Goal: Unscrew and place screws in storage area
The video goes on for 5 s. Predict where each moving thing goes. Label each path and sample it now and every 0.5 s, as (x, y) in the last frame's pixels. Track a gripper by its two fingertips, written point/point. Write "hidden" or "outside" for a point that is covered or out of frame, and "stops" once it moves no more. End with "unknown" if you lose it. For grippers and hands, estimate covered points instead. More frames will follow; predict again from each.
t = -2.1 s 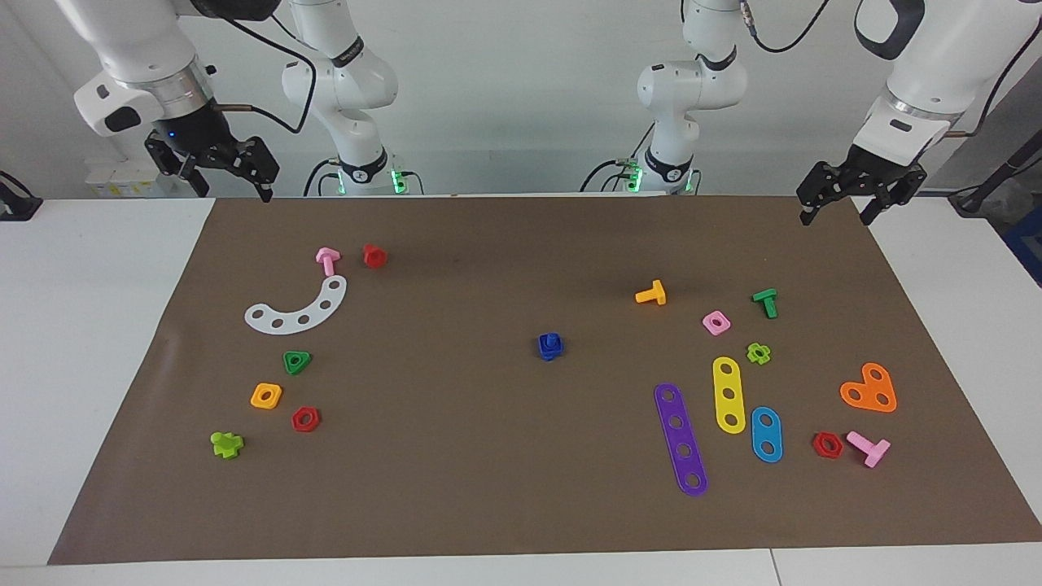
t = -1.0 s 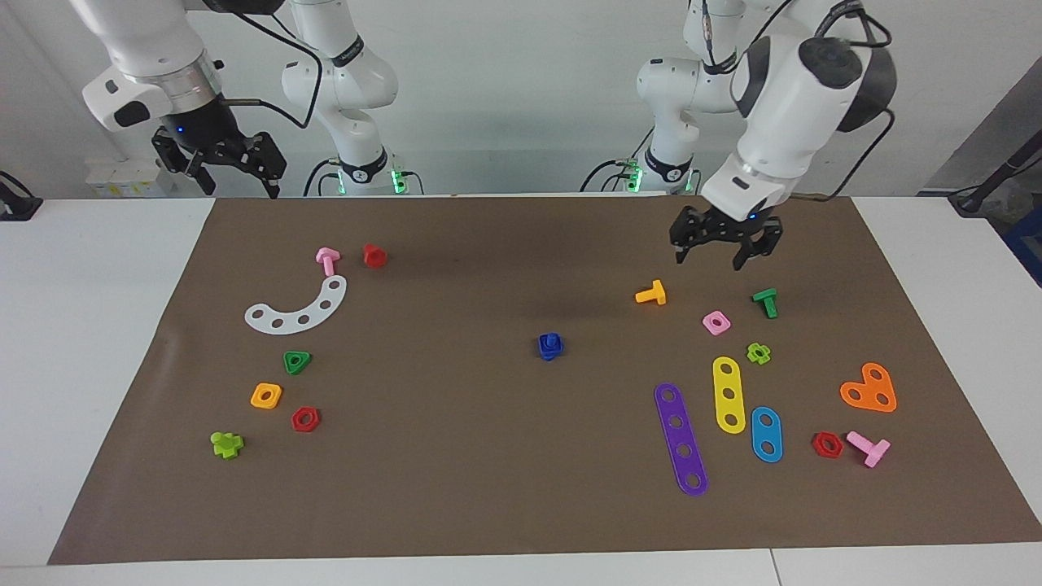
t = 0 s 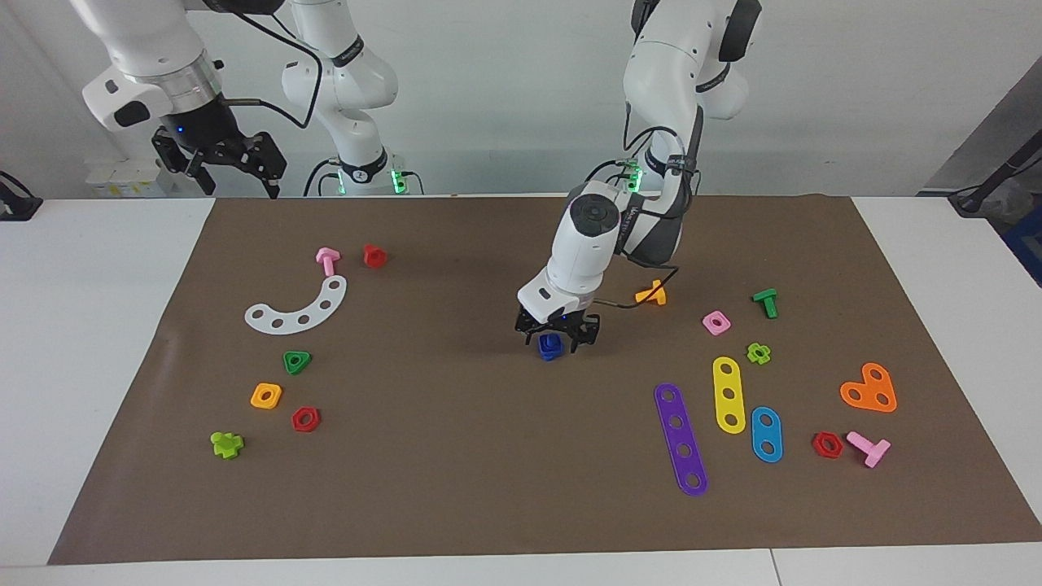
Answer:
blue square nut: (550, 343) (550, 343) (549, 343) (548, 342) (555, 340) (608, 345) (654, 350) stops
robot's left gripper: (529, 341)/(571, 349) (530, 340)/(566, 347) (531, 338)/(561, 345) (536, 340)/(558, 345) (539, 335)/(561, 339) (601, 344)/(624, 345) (651, 341)/(673, 343) (646, 339)/(678, 343) (719, 334)/(765, 336) (804, 295)/(854, 296) (817, 227)/(871, 227)

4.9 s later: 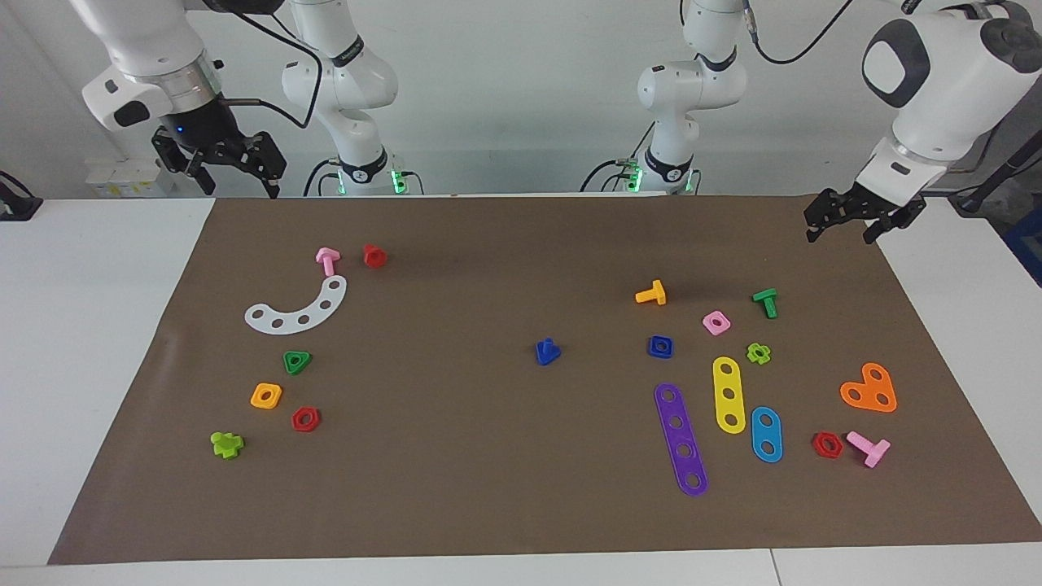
blue triangular-head screw: (547, 352) (547, 352) (547, 352) (547, 352) (547, 352) (547, 352) (546, 352) (540, 357) (432, 352) (347, 354) (327, 359)
robot's left gripper: (817, 236)/(870, 236) (814, 223)/(868, 221) (814, 224)/(868, 222) (821, 223)/(874, 220) (821, 223)/(874, 220) (821, 223)/(874, 220) (821, 223)/(874, 220) (819, 223)/(872, 221) (812, 222)/(863, 221) (792, 213)/(843, 214) (795, 197)/(849, 200)
robot's right gripper: (211, 188)/(271, 192) (245, 207)/(305, 210) (469, 293)/(520, 299) (528, 337)/(574, 339) (535, 341)/(559, 342) (533, 345)/(557, 346) (535, 349)/(557, 349) (538, 353)/(547, 353) (433, 351)/(444, 352) (316, 352)/(326, 353) (320, 356)/(329, 356)

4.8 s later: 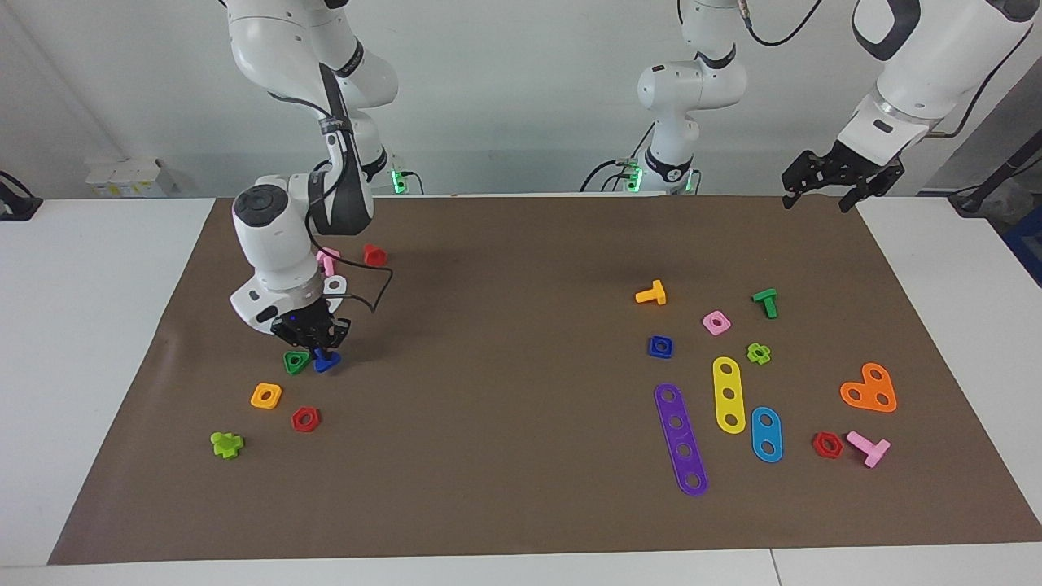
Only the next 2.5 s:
robot's left gripper: (793, 202)/(845, 204) (802, 194)/(856, 193) (804, 196)/(858, 193) (815, 204)/(869, 201) stops
robot's right gripper: (316, 356)/(326, 356) (320, 356)/(333, 356) (251, 306)/(305, 311) (199, 199)/(257, 208) (188, 188)/(247, 195) (195, 189)/(255, 195)

